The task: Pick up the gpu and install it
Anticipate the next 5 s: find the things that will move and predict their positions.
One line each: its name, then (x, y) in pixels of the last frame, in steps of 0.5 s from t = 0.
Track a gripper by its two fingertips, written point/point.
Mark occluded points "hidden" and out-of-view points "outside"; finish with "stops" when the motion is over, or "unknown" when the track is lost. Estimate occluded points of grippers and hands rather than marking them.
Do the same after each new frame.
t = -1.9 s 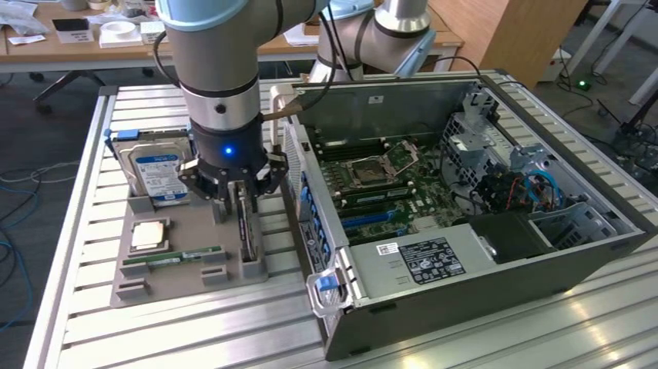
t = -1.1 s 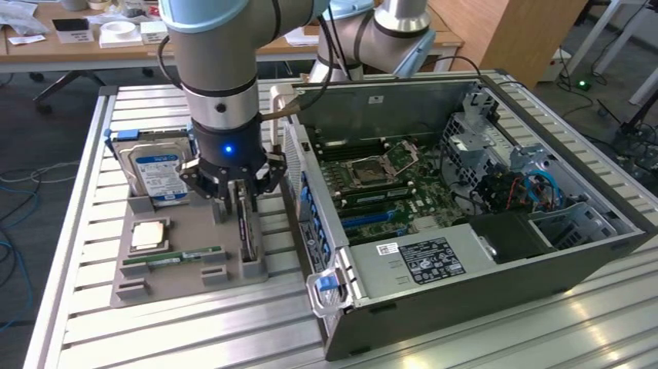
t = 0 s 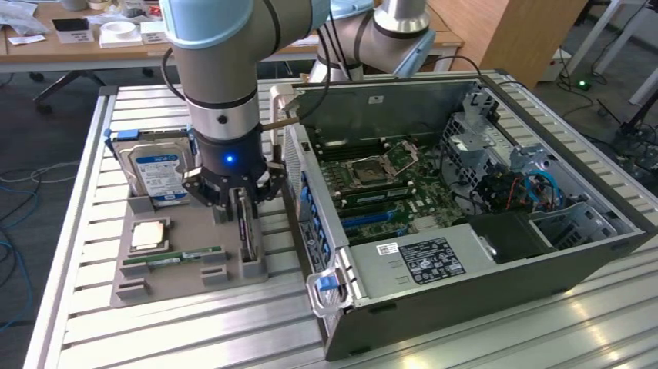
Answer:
graphics card: (246, 224) (246, 224) (246, 224) (246, 224) (246, 224) (245, 224) (245, 224) (245, 224) (244, 221) (243, 216) (242, 211)
black two-finger gripper: (230, 220)/(257, 217) (230, 221)/(257, 218) (230, 221)/(257, 218) (230, 222)/(256, 219) (230, 222)/(256, 219) (232, 222)/(255, 220) (234, 222)/(253, 220) (236, 222)/(251, 220) (236, 219)/(250, 217) (235, 213)/(250, 211) (234, 207)/(249, 205)

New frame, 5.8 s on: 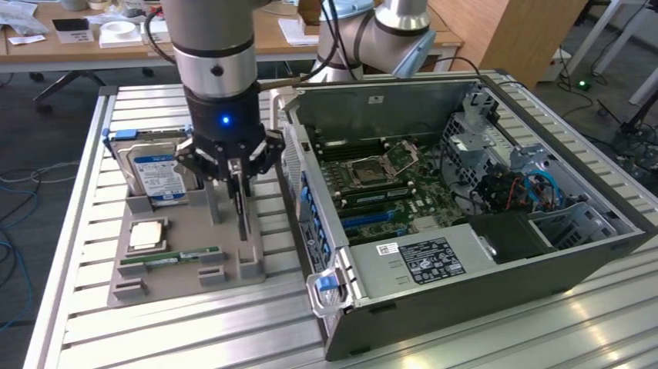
graphics card: (241, 202) (239, 191) (237, 177) (236, 162) (234, 148) (232, 132) (231, 116) (230, 105) (229, 100) (234, 100) (247, 99)
black two-finger gripper: (232, 198)/(248, 196) (231, 187)/(247, 185) (229, 175)/(246, 173) (226, 163)/(244, 161) (225, 149)/(243, 147) (223, 135)/(242, 133) (221, 120)/(240, 118) (219, 110)/(240, 108) (218, 106)/(240, 104) (222, 106)/(244, 104) (235, 104)/(256, 102)

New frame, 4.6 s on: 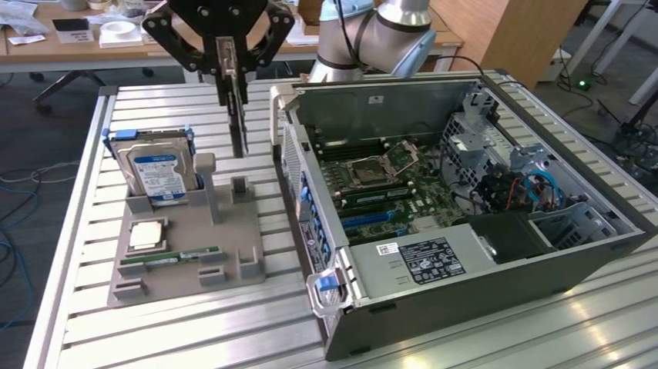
graphics card: (234, 99) (250, 99) (265, 99) (280, 99) (291, 99) (306, 99) (321, 99) (335, 99) (346, 98) (354, 98) (363, 98)
black two-finger gripper: (223, 106)/(245, 104) (239, 104)/(259, 102) (254, 103)/(274, 101) (268, 101)/(288, 99) (281, 101)/(300, 99) (295, 100)/(313, 98) (310, 98)/(328, 96) (325, 98)/(342, 96) (336, 97)/(352, 95) (345, 96)/(361, 95) (353, 95)/(369, 94)

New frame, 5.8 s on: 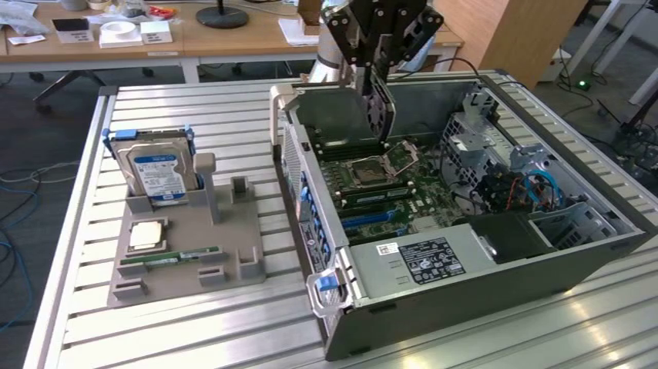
graphics card: (377, 97) (391, 96) (403, 94) (413, 94) (422, 93) (431, 91) (440, 90) (450, 89) (458, 88) (465, 87) (471, 86)
black two-finger gripper: (367, 94)/(382, 93) (381, 94)/(396, 92) (394, 93)/(408, 91) (403, 93)/(418, 91) (413, 92)/(427, 90) (422, 91)/(436, 90) (432, 90)/(445, 89) (443, 89)/(456, 88) (451, 89)/(465, 87) (458, 88)/(471, 86) (465, 88)/(478, 86)

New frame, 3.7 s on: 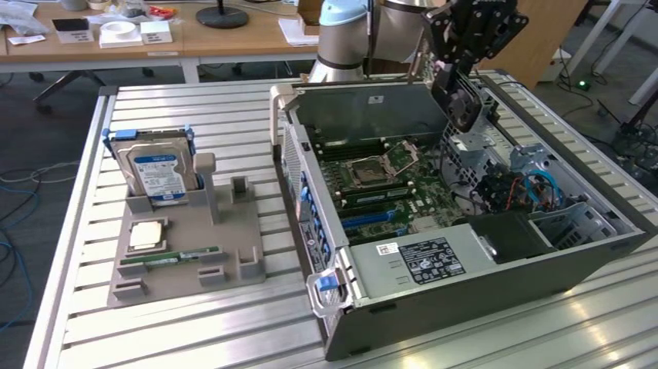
graphics card: (454, 88) (461, 87) (467, 87) (473, 86) (480, 85) stops
black two-finger gripper: (447, 89)/(461, 87) (454, 89)/(467, 87) (461, 88)/(474, 86) (468, 88)/(480, 86) (474, 87)/(487, 85) stops

